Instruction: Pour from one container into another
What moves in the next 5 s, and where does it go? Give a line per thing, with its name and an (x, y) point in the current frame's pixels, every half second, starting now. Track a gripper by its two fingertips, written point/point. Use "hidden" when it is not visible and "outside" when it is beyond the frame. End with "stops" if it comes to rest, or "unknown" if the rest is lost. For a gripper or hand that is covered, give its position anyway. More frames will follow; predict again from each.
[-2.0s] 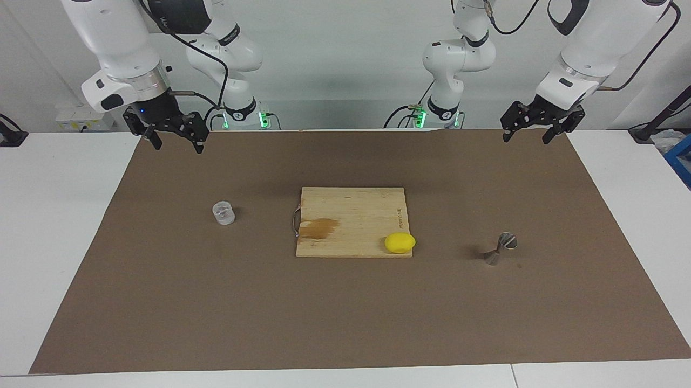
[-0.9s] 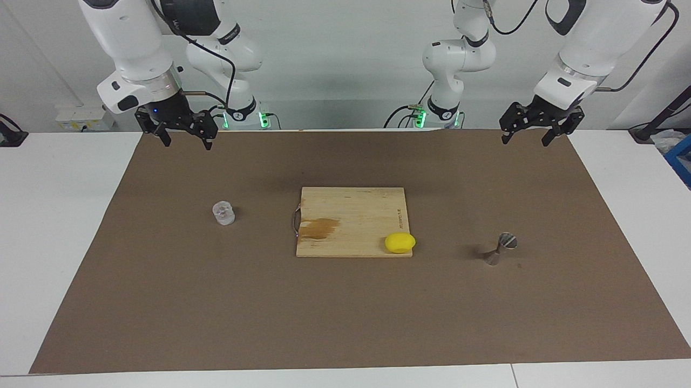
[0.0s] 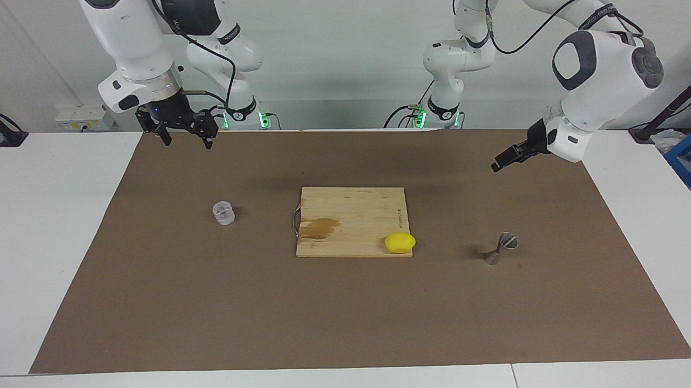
metal jigger: (500, 249) (500, 249) (500, 249) (500, 249) (500, 249) (500, 249) (500, 249) (500, 249) (498, 249) (493, 250) (457, 242)
robot's left gripper: (495, 169)/(518, 160) (511, 203)/(506, 181) (521, 221)/(499, 196) (531, 239)/(505, 215) (531, 248)/(504, 225) (523, 251)/(496, 228) (517, 251)/(494, 230) (520, 252)/(496, 231) (514, 250)/(499, 237) (511, 250)/(496, 237) (475, 241)/(462, 225)

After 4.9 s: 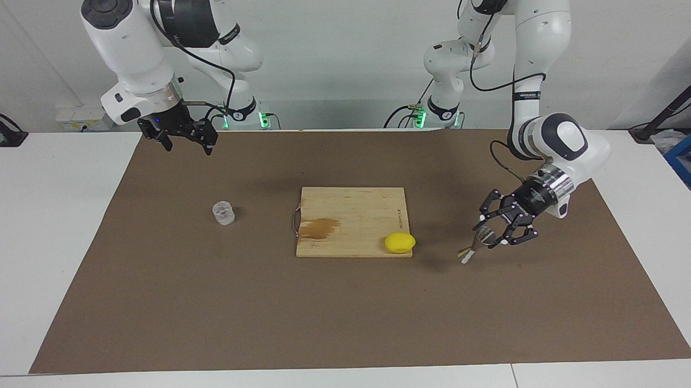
metal jigger: (475, 246) (387, 226) (328, 206) (327, 209) (328, 213) (326, 213) stops
robot's left gripper: (490, 246)/(476, 230) (400, 227)/(389, 210) (331, 207)/(321, 192) (330, 213)/(321, 199) (330, 216)/(321, 202) (327, 215)/(318, 201) (325, 215)/(317, 201) (322, 213)/(314, 199) (323, 215)/(315, 201) (323, 216)/(315, 202) (330, 221)/(316, 194)
robot's right gripper: (172, 148)/(208, 152) (172, 148)/(209, 152) (172, 148)/(209, 152) (173, 147)/(208, 154) (186, 150)/(210, 165) (205, 160)/(208, 185) (205, 175)/(197, 204) (207, 186)/(199, 213) (211, 197)/(204, 222) (220, 206)/(214, 230) (228, 205)/(222, 230)

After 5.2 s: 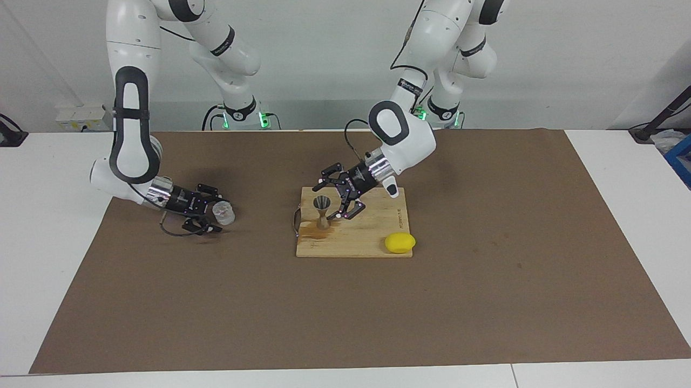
small clear glass: (223, 212) (223, 214) (228, 214) (256, 206) (278, 201) (296, 197) (309, 195) stops
robot's left gripper: (328, 219)/(314, 193) (355, 218)/(342, 190) (408, 220)/(398, 195) (442, 224)/(439, 204) (475, 229)/(479, 211) (474, 209)/(503, 203) (493, 175)/(527, 174) (503, 148)/(540, 147) (502, 149)/(536, 149) (503, 143)/(538, 143) (504, 142)/(539, 142)
robot's right gripper: (229, 205)/(222, 230) (233, 212)/(229, 226) (237, 213)/(233, 226) (266, 204)/(264, 218) (281, 201)/(280, 215) (298, 196)/(297, 211) (307, 196)/(307, 210) stops

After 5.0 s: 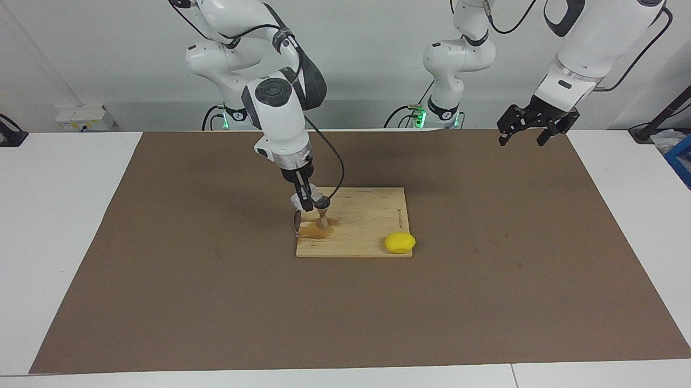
small clear glass: (306, 198) (306, 197) (291, 202) (258, 209) (234, 208) (213, 208) (208, 209) stops
robot's right gripper: (306, 197)/(310, 210) (304, 198)/(304, 212) (294, 202)/(293, 217) (266, 209)/(263, 224) (242, 205)/(240, 219) (222, 206)/(220, 219) (218, 206)/(214, 220) (209, 201)/(202, 225) (189, 192)/(184, 214) (207, 179)/(221, 196) (203, 178)/(233, 182)

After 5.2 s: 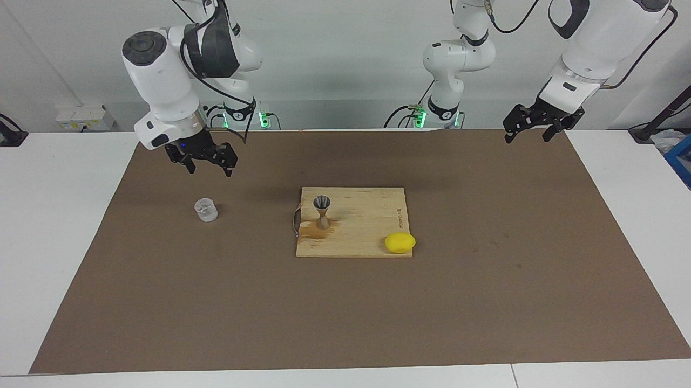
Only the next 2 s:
robot's right gripper: (195, 171)/(228, 174) (173, 151)/(211, 154) stops

